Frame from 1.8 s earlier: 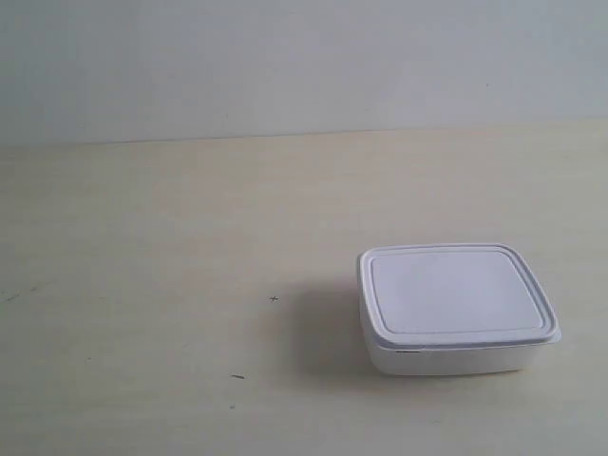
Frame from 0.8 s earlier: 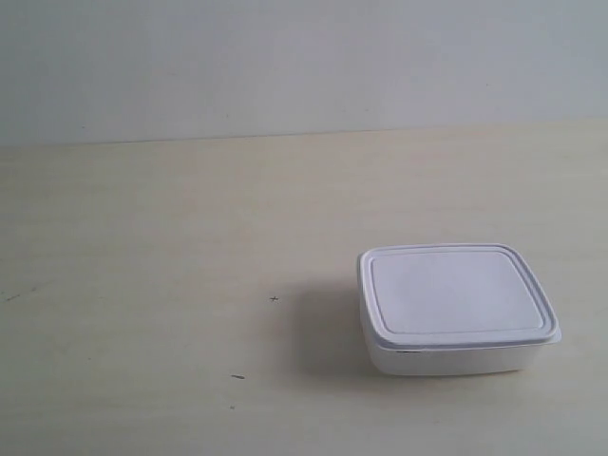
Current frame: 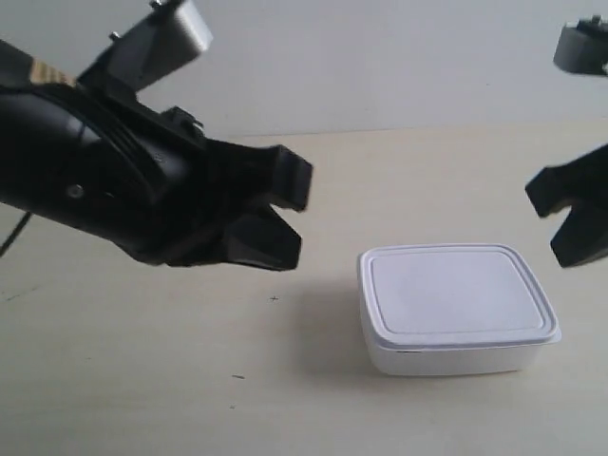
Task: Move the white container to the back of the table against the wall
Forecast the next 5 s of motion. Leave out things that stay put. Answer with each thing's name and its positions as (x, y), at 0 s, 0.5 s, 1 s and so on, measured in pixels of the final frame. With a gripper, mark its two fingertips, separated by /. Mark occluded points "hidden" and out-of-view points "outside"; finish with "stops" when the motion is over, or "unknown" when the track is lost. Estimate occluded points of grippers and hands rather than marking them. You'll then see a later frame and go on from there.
white lidded container: (458, 309) (458, 309) (458, 309) (458, 309) (458, 309) (454, 306) (441, 269) (429, 237) (418, 219) (411, 207) (407, 198)
left gripper: (297, 251)/(308, 184) (375, 369)/(434, 331) (403, 394)/(463, 360) (433, 407)/(496, 374) (437, 405)/(501, 377) (429, 388)/(492, 364) (413, 326)/(466, 305) (399, 276)/(446, 257) (393, 258)/(435, 242) (396, 244)/(428, 231) (399, 237)/(424, 227)
right gripper: (532, 199)/(557, 255) (538, 369)/(572, 399) (524, 359)/(561, 394) (508, 354)/(549, 392) (486, 328)/(526, 368) (481, 325)/(521, 363) (457, 281)/(496, 318) (436, 242)/(473, 278) (422, 221)/(459, 254) (414, 209)/(449, 240) (409, 199)/(443, 228)

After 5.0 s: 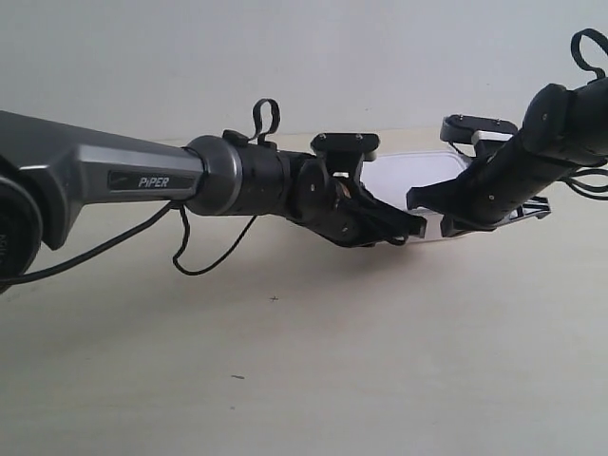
white lidded container: (407, 198) (404, 185) (400, 170) (398, 164) (393, 156) (388, 151) (385, 146) (382, 140) (380, 135) stops
left gripper: (399, 237)/(424, 227) (378, 219)/(401, 208) (390, 212)/(413, 199) (375, 198)/(397, 187) (376, 191)/(397, 177) (378, 188)/(400, 175) (377, 192)/(399, 179) (376, 196)/(397, 185) (375, 201)/(396, 191) (326, 194)/(357, 180) (266, 184)/(308, 166)
right gripper: (409, 199)/(443, 228) (402, 192)/(436, 219) (392, 165)/(425, 191) (389, 165)/(421, 189) (384, 154)/(415, 177) (377, 151)/(407, 175) (372, 147)/(401, 172) (367, 143)/(395, 167) (363, 139)/(389, 163) (400, 136)/(424, 161) (448, 133)/(470, 158)

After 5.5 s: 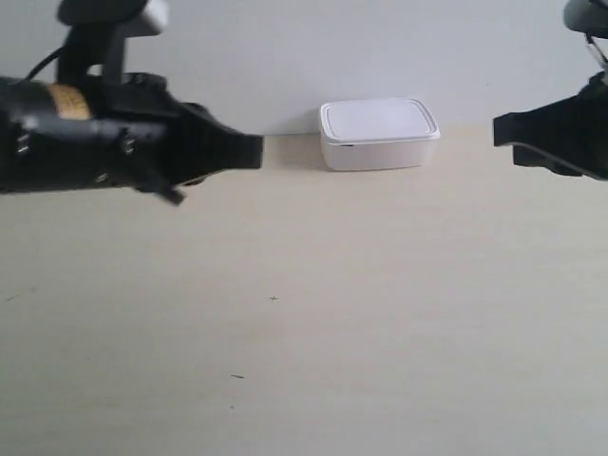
left gripper: (205, 175)/(260, 152) (37, 218)/(51, 209) outside outside outside outside outside outside outside outside outside

